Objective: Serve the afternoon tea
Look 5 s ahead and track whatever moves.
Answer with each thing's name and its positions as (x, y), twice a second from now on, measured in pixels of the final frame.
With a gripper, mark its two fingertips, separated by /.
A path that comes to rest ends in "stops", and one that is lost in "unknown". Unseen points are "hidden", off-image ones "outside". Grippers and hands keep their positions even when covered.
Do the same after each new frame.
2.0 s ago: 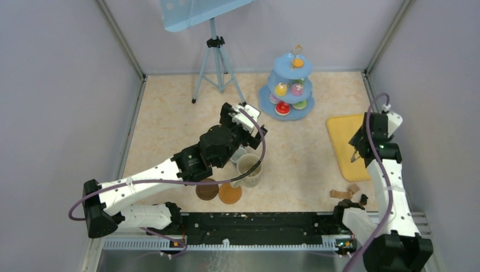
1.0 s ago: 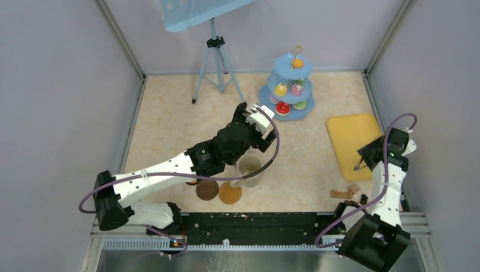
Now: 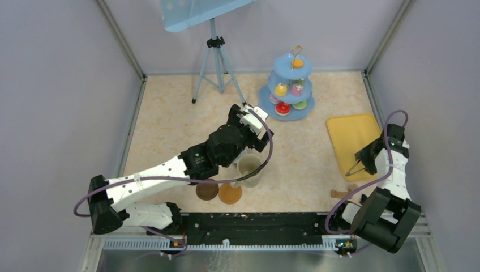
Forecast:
metal tongs: (361, 164) (359, 162) (351, 139) (316, 107) (290, 85) (291, 83) (293, 82) (300, 87) (335, 120) (366, 154) (372, 166)
round orange biscuit: hidden hidden (349, 116) (309, 89) (280, 68) stops
robot's left gripper: (248, 113)/(269, 129) (246, 113)/(268, 129) (241, 111)/(263, 127) (234, 109)/(258, 123) (234, 109)/(258, 123) (234, 109)/(258, 123) (235, 110)/(258, 124) (236, 110)/(259, 124) (237, 111)/(260, 125) stops
robot's right gripper: (359, 160)/(366, 169) (356, 160)/(362, 166) (354, 147)/(359, 152) (311, 110)/(317, 111) (290, 91)/(295, 91) (291, 86)/(296, 88) (288, 86)/(297, 87) (291, 89)/(300, 90) (325, 120)/(335, 122) (375, 154)/(379, 162) (371, 164)/(374, 173)

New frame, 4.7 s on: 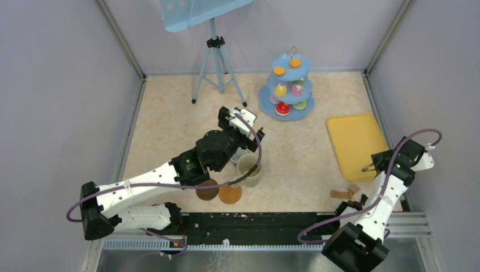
metal tongs: (375, 165) (370, 167) (365, 168) (360, 170) (357, 167) (355, 163) (358, 159) (363, 160) (365, 162) (366, 166) (361, 167)
robot's right gripper: (377, 160)/(380, 169) (370, 166)/(374, 178) (369, 165)/(373, 177) (361, 167)/(366, 178) (355, 169)/(361, 177) (354, 161)/(357, 166) (354, 156)/(360, 164) (362, 154)/(369, 164) (364, 156)/(371, 168) (368, 162)/(374, 176) (363, 162)/(368, 174)

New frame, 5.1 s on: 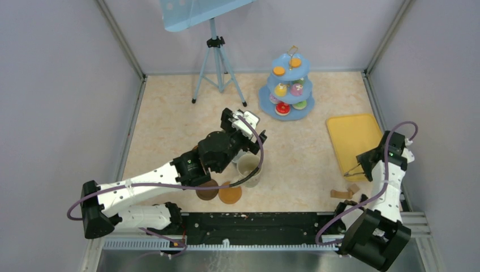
metal tongs: (360, 167) (355, 162) (351, 156) (346, 152) (351, 145) (354, 136) (343, 119) (309, 89) (302, 91) (303, 89) (304, 88)
rectangular orange biscuit: hidden hidden hidden hidden hidden hidden (348, 101) (307, 65) (297, 69) (295, 71) (293, 73)
robot's right gripper: (360, 163)/(366, 174) (345, 158)/(352, 165) (339, 146)/(351, 154) (342, 149)/(349, 156) (343, 149)/(347, 152) (350, 143)/(354, 146) (338, 123)/(342, 126) (306, 97)/(309, 99) (300, 98)/(304, 100) stops

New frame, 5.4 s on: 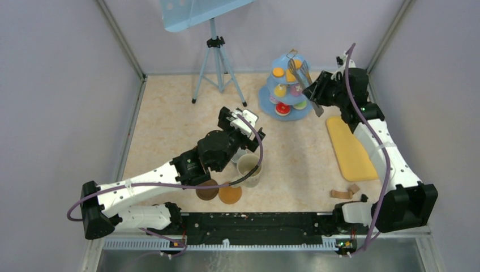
metal tongs: (305, 86) (317, 104) (314, 144) (340, 146) (349, 147) stops
light wooden coaster: (229, 193) (229, 193) (229, 193) (229, 193) (229, 193) (229, 193) (229, 193) (229, 193) (229, 193) hidden (239, 200)
robot's left gripper: (239, 112)/(261, 127) (239, 112)/(261, 127) (242, 114)/(264, 130) (241, 111)/(264, 126) (235, 114)/(258, 128) (233, 115)/(256, 129) (210, 111)/(237, 119) (177, 105)/(206, 106) (183, 107)/(212, 109) (184, 108)/(212, 111) (188, 109)/(216, 112)
robot's right gripper: (303, 91)/(311, 93) (313, 109)/(322, 110) (312, 148)/(320, 151) (349, 140)/(356, 146) (343, 146)/(354, 156) (336, 128)/(353, 137) (269, 143)/(280, 139) (221, 187)/(222, 184) (226, 194)/(226, 194) (235, 201)/(235, 201) (247, 201)/(251, 197)

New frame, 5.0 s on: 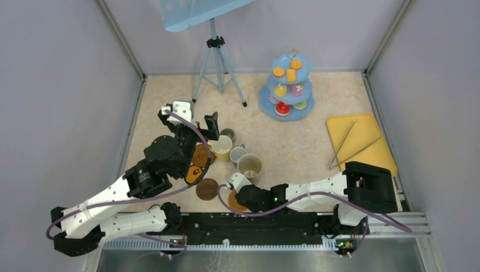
light wooden coaster: (239, 200) (254, 198) (274, 188) (295, 174) (303, 168) (304, 155) (305, 140) (305, 137) hidden hidden (305, 137)
robot's left gripper: (187, 109)/(216, 112) (189, 108)/(218, 112) (191, 108)/(219, 112) (192, 108)/(221, 113) (198, 109)/(226, 115) (202, 110)/(229, 116) (209, 112)/(235, 120) (198, 109)/(225, 115) (186, 109)/(213, 111) stops
robot's right gripper: (247, 201)/(250, 197) (264, 193)/(270, 190) (284, 179)/(291, 179) (303, 159)/(312, 160) (301, 162)/(311, 165) (299, 142)/(309, 147) (299, 125)/(309, 129) (272, 97)/(290, 96) (223, 131)/(236, 127) (224, 144)/(228, 141) (226, 139)/(227, 139)

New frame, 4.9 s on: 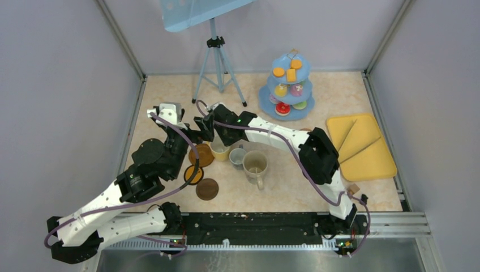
yellow mug: (220, 148) (261, 107) (306, 126) (311, 127) (307, 129) stops
brown wooden saucer: (201, 155) (201, 155) (201, 155) (201, 155) (201, 155) (201, 155) (201, 155) (201, 155) (201, 155) (201, 152) (203, 128)
robot's left gripper: (186, 109)/(213, 112) (188, 109)/(215, 112) (198, 108)/(225, 113) (201, 110)/(228, 116) (203, 111)/(229, 118) (206, 112)/(232, 120) (211, 109)/(237, 117) (190, 110)/(213, 108) (197, 144)/(202, 139) (202, 152)/(207, 144) (205, 123)/(209, 116)
robot's right gripper: (226, 142)/(227, 141) (270, 109)/(271, 109) (319, 131)/(321, 131) (322, 127)/(323, 127) (318, 129)/(319, 130) (317, 131)/(318, 131) (313, 128)/(322, 131) (316, 108)/(331, 112) (303, 114)/(317, 116) (298, 124)/(312, 124) (296, 122)/(310, 123)

